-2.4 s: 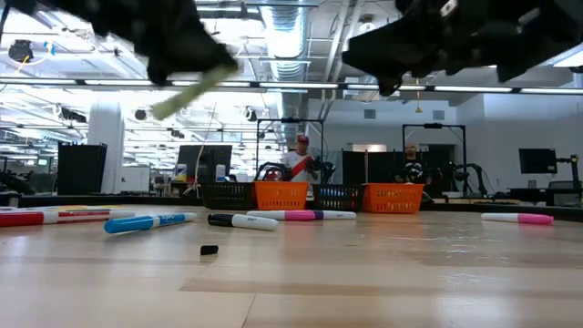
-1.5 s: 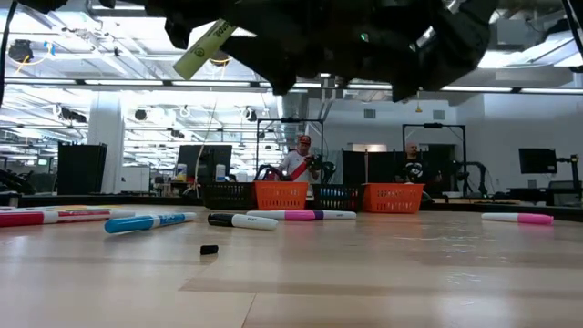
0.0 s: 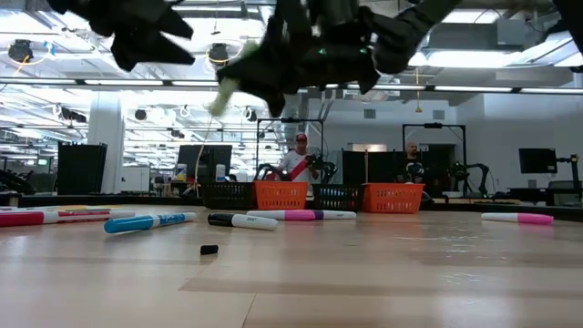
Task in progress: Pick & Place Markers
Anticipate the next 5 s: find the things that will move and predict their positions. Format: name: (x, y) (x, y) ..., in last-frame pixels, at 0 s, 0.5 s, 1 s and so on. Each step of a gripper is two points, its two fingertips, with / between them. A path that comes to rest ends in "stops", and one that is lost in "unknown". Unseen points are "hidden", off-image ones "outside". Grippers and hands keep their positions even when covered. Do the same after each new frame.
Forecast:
yellow highlighter: (232, 78) (301, 125) (344, 158) (347, 173) hidden hidden hidden hidden hidden hidden hidden
white marker with pink cap: (517, 219) (517, 219) (517, 219) (517, 219) (517, 219) (517, 219) (517, 219) (517, 219) (507, 213) (490, 203) (448, 192)
robot's left gripper: (194, 60)/(193, 38) (185, 121)/(186, 104) (183, 138)/(186, 123) (184, 137)/(187, 121) (185, 136)/(188, 120) (179, 141)/(181, 126) (172, 149)/(175, 134) (176, 145)/(179, 129) stops
robot's right gripper: (220, 79)/(220, 83) (301, 132)/(303, 134) (330, 151)/(333, 151) (335, 173)/(338, 174) (344, 169)/(352, 170) (399, 123)/(403, 127) (447, 146)/(450, 149) (495, 198)/(499, 196) (519, 231)/(520, 226) (496, 219)/(497, 218) (413, 169)/(413, 170)

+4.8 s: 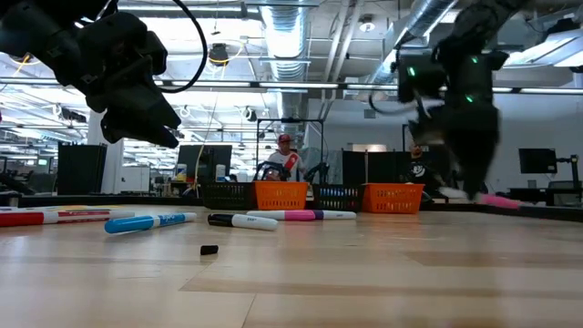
white marker with pink cap: (480, 198) (401, 184) (321, 170) (283, 171) hidden hidden hidden hidden hidden hidden hidden
robot's right gripper: (471, 200)/(471, 201) (339, 133)/(340, 134) (275, 151)/(276, 151) (284, 158)/(289, 161) (291, 163)/(294, 166) (267, 153)/(268, 156) (274, 131)/(276, 134) (287, 135)/(288, 137) (266, 194)/(267, 193) (269, 209)/(271, 208) (276, 215)/(278, 214)

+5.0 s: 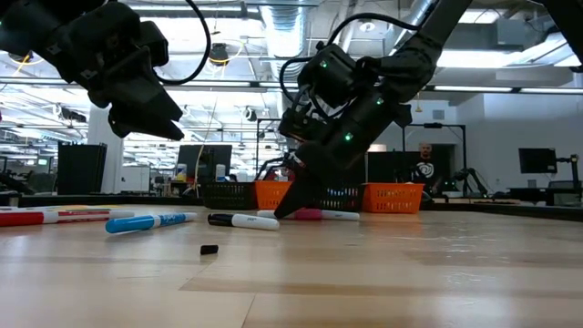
white marker with pink cap: (290, 214) (240, 211) (212, 210) (207, 210) (208, 210) (217, 206) (238, 184) (272, 175) (302, 170) hidden hidden
robot's left gripper: (182, 136)/(182, 120) (182, 136)/(181, 120) (182, 136)/(182, 119) (156, 163)/(154, 151) stops
robot's right gripper: (276, 215)/(278, 214) (257, 174)/(257, 174) (258, 131)/(258, 131) (211, 162)/(217, 165) (204, 211)/(212, 211) (219, 219)/(222, 218) (241, 170)/(243, 170) (286, 136)/(288, 136) (288, 165)/(291, 165) (285, 161)/(291, 162) (301, 177)/(306, 177)

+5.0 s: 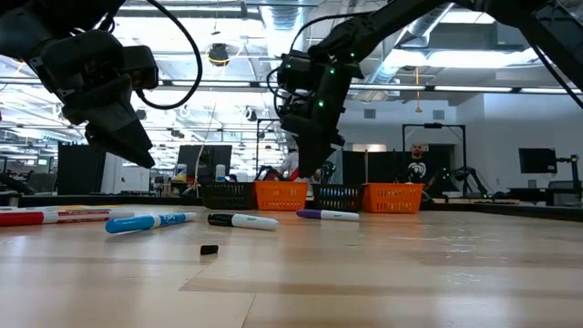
white marker with purple cap: (328, 215) (328, 215) (328, 215) (328, 215) (329, 215) (335, 214) (319, 172) (290, 111) hidden hidden hidden
robot's left gripper: (152, 165)/(150, 152) (152, 165)/(150, 151) (158, 161)/(157, 147) stops
robot's right gripper: (301, 177)/(306, 177) (298, 160)/(301, 161) (321, 192)/(324, 192) (312, 199)/(315, 198) (313, 204)/(317, 202) (315, 233)/(319, 230) (303, 178)/(304, 179) (271, 111)/(273, 113) (270, 149)/(275, 151) (268, 147)/(279, 151) (242, 148)/(248, 154)

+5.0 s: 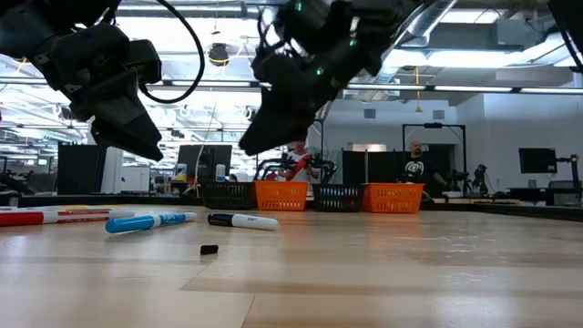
white marker with black cap: (242, 221) (242, 221) (242, 221) (243, 221) (246, 220) (257, 184) (277, 135) (283, 143) (280, 158) (284, 166) hidden
robot's left gripper: (161, 158)/(160, 144) (162, 157)/(161, 143) (162, 157)/(161, 143) (164, 156)/(164, 142) (165, 153)/(165, 140) (166, 151)/(167, 137) (167, 150)/(168, 136) (170, 149)/(170, 135) (169, 149)/(170, 135) (170, 148)/(170, 135) (148, 170)/(150, 159)
robot's right gripper: (242, 148)/(248, 154) (236, 181)/(246, 181) (226, 202)/(242, 202) (222, 246)/(240, 240) (234, 244)/(237, 244) (245, 189)/(247, 189) (271, 129)/(273, 130) (272, 148)/(274, 150) (268, 154)/(271, 155) (272, 153)/(278, 156) (268, 121)/(275, 126)

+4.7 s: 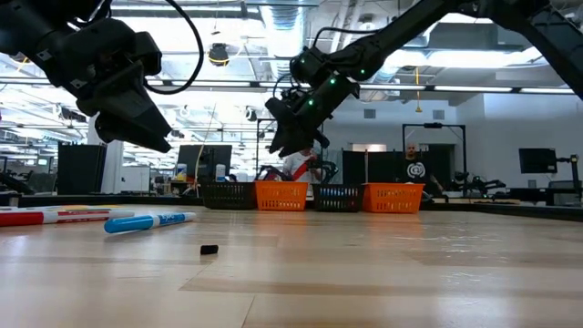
white marker with yellow cap: (82, 208) (82, 208) (81, 208) (80, 208) (78, 207) (76, 206) (94, 198) (136, 178) (209, 108) (248, 56) (256, 37)
robot's left gripper: (169, 149)/(170, 135) (127, 185)/(132, 178) (113, 192)/(123, 190) (106, 212)/(118, 215) (108, 216)/(118, 218) (116, 216)/(118, 216) (128, 211)/(130, 211) (172, 175)/(174, 174) (245, 94)/(247, 92) (274, 24)/(275, 21) (276, 15)/(277, 11)
robot's right gripper: (270, 150)/(278, 155) (283, 99)/(289, 104) (321, 87)/(325, 92) (319, 88)/(320, 95) (297, 115)/(298, 121) (294, 127)/(295, 133) (291, 123)/(293, 129) (282, 108)/(284, 115) (275, 69)/(272, 80) (265, 57)/(267, 75) (258, 39)/(260, 58)

